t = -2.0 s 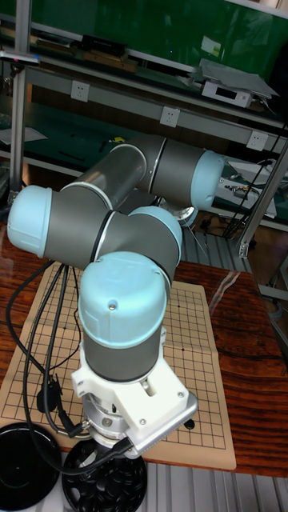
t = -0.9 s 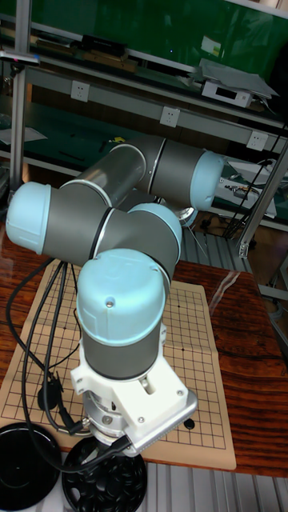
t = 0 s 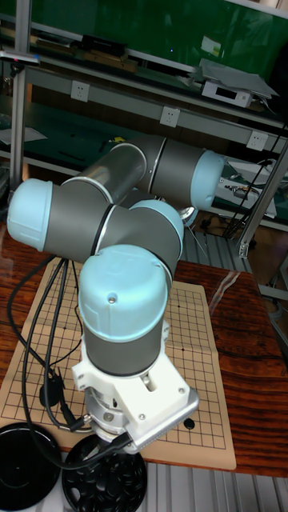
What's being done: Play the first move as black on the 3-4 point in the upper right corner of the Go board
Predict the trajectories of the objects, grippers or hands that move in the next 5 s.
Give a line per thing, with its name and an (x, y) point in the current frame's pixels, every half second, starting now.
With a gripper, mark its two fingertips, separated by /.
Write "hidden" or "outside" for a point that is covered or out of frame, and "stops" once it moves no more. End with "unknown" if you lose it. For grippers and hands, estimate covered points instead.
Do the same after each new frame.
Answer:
black two-finger robot gripper: (106, 464)/(113, 458) (105, 459)/(112, 454) (104, 455)/(111, 449) (103, 451)/(110, 446) (102, 453)/(111, 447) (102, 455)/(111, 448) (102, 459)/(114, 451) (102, 463)/(114, 455) (101, 467)/(114, 458) (100, 471)/(113, 462) (101, 472)/(114, 463)

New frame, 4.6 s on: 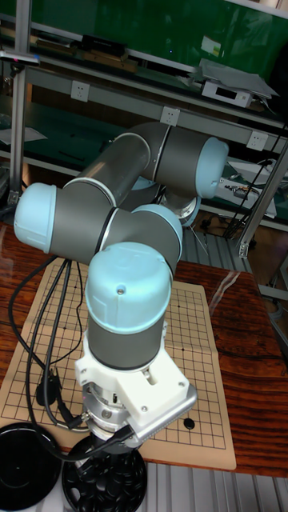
black two-finger robot gripper: (100, 472)/(113, 462) (101, 472)/(115, 463) (102, 472)/(116, 463) (102, 473)/(115, 464) (102, 475)/(114, 466) (102, 473)/(114, 465) (103, 471)/(113, 463) (104, 470)/(114, 463) (105, 470)/(114, 463) (105, 472)/(114, 466) (106, 476)/(114, 470)

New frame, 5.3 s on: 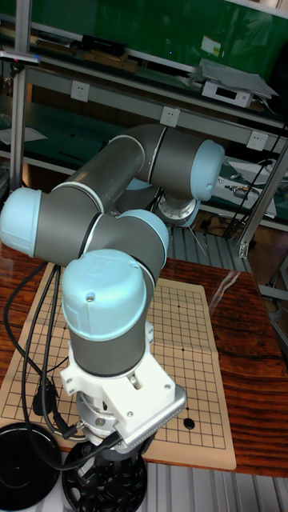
black two-finger robot gripper: (107, 478)/(115, 472) (108, 476)/(115, 470) (108, 474)/(116, 468) (102, 466)/(108, 461) (95, 459)/(101, 454) (91, 455)/(97, 450) (92, 455)/(99, 451) (94, 455)/(100, 451) (95, 456)/(101, 452) (96, 458)/(103, 454) (97, 458)/(103, 454)

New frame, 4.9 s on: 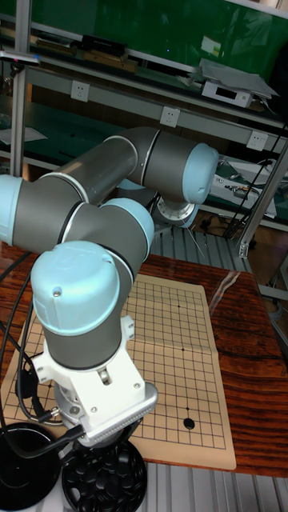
black two-finger robot gripper: (97, 458)/(104, 454) (95, 456)/(101, 452) (93, 456)/(99, 452) (90, 460)/(97, 456) (89, 462)/(95, 459) (88, 462)/(94, 459) (87, 462)/(93, 459) (86, 462)/(92, 459) (85, 463)/(91, 460) (86, 464)/(92, 461) (88, 463)/(94, 460)

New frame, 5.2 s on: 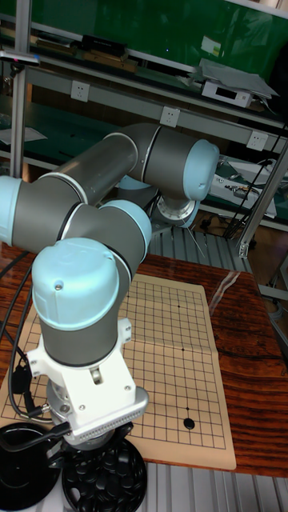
black two-finger robot gripper: (89, 463)/(94, 460) (89, 461)/(95, 458) (90, 459)/(95, 457) (94, 457)/(99, 454) (98, 455)/(103, 452) (101, 453)/(107, 450) (103, 451)/(109, 449) (104, 451)/(110, 449) (105, 450)/(110, 450) (105, 449)/(111, 449) (105, 446)/(110, 447)

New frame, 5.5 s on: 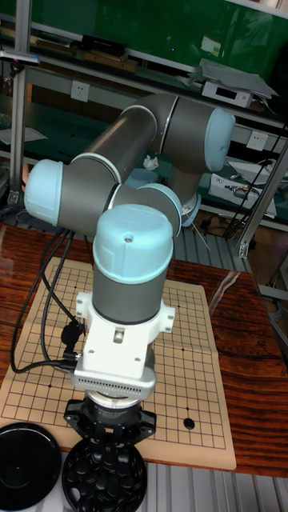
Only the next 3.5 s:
black two-finger robot gripper: (104, 444)/(110, 445) (111, 452)/(117, 453) (114, 452)/(119, 453) (113, 446)/(118, 446) (112, 441)/(117, 441) (112, 441)/(117, 442) (114, 444)/(120, 445) (117, 447)/(122, 447)

